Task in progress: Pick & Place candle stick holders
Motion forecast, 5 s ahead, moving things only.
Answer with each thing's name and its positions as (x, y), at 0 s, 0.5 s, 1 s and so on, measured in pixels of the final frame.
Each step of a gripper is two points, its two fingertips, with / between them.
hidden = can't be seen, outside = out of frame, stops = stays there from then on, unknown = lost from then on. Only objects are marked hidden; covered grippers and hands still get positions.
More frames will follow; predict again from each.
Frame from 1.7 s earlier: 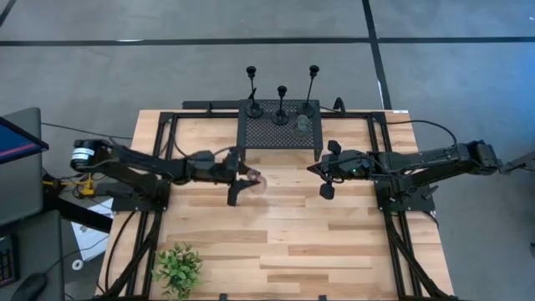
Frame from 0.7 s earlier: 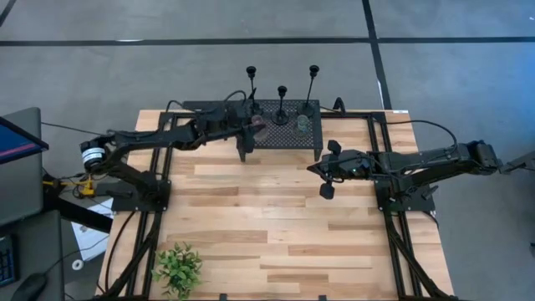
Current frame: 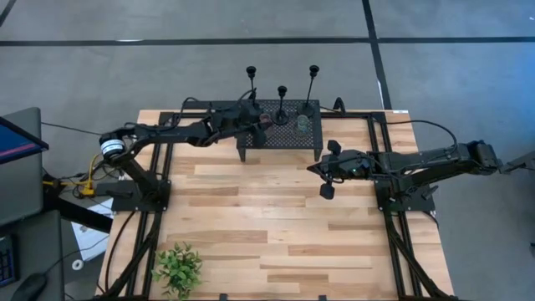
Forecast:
robot's left gripper: (267, 118)/(271, 123) (267, 118)/(271, 123) (267, 117)/(272, 124) (267, 116)/(272, 124) (264, 108)/(271, 119) (270, 120)/(273, 127) (283, 138)/(283, 139) (285, 141)/(285, 142) (288, 146)/(288, 146) (284, 130)/(284, 130) (278, 127)/(278, 127)

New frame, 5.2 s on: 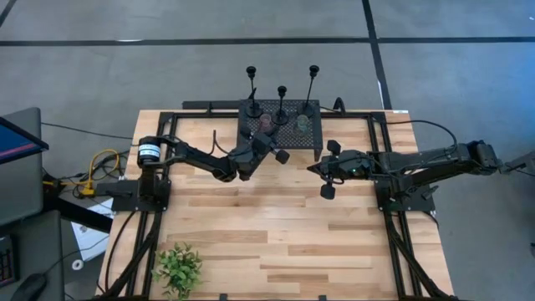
robot's left gripper: (279, 126)/(279, 126) (274, 124)/(274, 124) (274, 123)/(274, 123) (271, 122)/(271, 122) (269, 122)/(269, 122) (267, 124)/(267, 124) (275, 138)/(275, 138) (267, 141)/(267, 141) (254, 152)/(254, 152) (246, 154)/(247, 154) (247, 155)/(247, 155)
robot's right gripper: (308, 168)/(308, 168) (308, 169)/(308, 168) (308, 169)/(308, 168) (308, 169)/(308, 169) (308, 169)/(308, 169) (308, 169)/(308, 169) (305, 170)/(305, 170) (301, 167)/(301, 167) (279, 149)/(279, 149) (266, 131)/(266, 131) (265, 129)/(265, 129)

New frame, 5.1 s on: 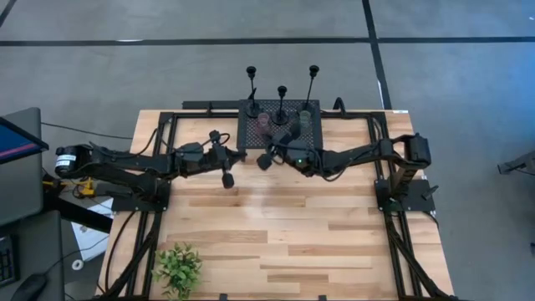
robot's right gripper: (262, 132)/(262, 132) (269, 138)/(269, 138) (295, 144)/(295, 144) (309, 141)/(309, 141) (314, 132)/(314, 132) (317, 126)/(317, 126) (321, 119)/(321, 119) (309, 114)/(309, 114) (303, 116)/(303, 116) stops

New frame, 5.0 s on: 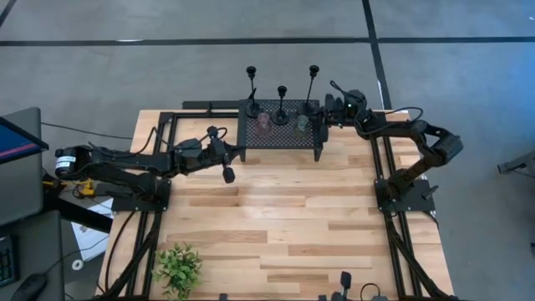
robot's left gripper: (246, 147)/(246, 148) (244, 144)/(244, 144) (243, 130)/(243, 130) (250, 126)/(250, 126) (258, 116)/(258, 117) (264, 114)/(264, 115) (265, 119)/(265, 119) (262, 118)/(262, 118) (249, 122)/(249, 122) (241, 124)/(241, 125) (240, 125)/(240, 125)
robot's right gripper: (302, 117)/(302, 117) (313, 111)/(313, 111) (311, 136)/(311, 136) (306, 156)/(306, 156) (305, 164)/(305, 164) (304, 169)/(304, 169) (304, 169)/(304, 169) (301, 166)/(301, 166) (282, 161)/(282, 161) (267, 151)/(267, 151) (266, 138)/(266, 138)

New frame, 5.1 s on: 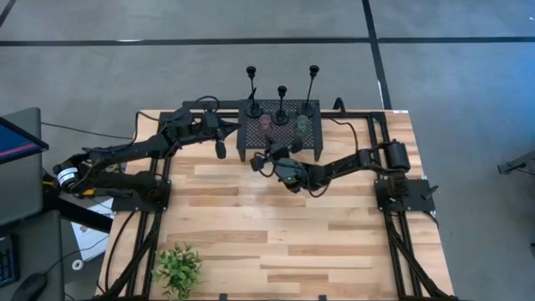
robot's left gripper: (240, 125)/(240, 125) (240, 125)/(240, 125) (240, 125)/(240, 125) (240, 125)/(240, 126) (240, 126)/(240, 126) (240, 126)/(240, 126) (240, 124)/(240, 124) (252, 119)/(252, 119) (256, 114)/(256, 114) (264, 114)/(264, 114) (265, 113)/(266, 114)
robot's right gripper: (266, 136)/(266, 136) (268, 130)/(268, 130) (264, 130)/(264, 130) (259, 132)/(259, 132) (266, 125)/(266, 125) (262, 126)/(262, 126) (261, 145)/(261, 145) (282, 162)/(282, 162) (291, 178)/(291, 178) (294, 182)/(294, 182) (295, 183)/(295, 183)

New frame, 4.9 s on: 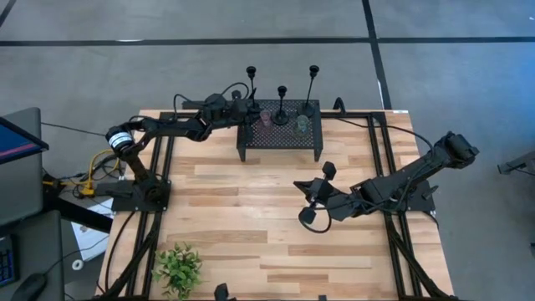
robot's left gripper: (265, 113)/(265, 113) (267, 117)/(267, 117) (268, 122)/(268, 122) (259, 119)/(259, 119) (244, 123)/(244, 123) stops
robot's right gripper: (295, 183)/(295, 183) (295, 182)/(295, 182) (295, 182)/(295, 182) (286, 169)/(286, 169) (278, 140)/(278, 140) (279, 126)/(279, 126) (275, 123)/(275, 123) (272, 124)/(272, 124) (281, 125)/(281, 125) (280, 130)/(280, 130) (303, 135)/(303, 135)

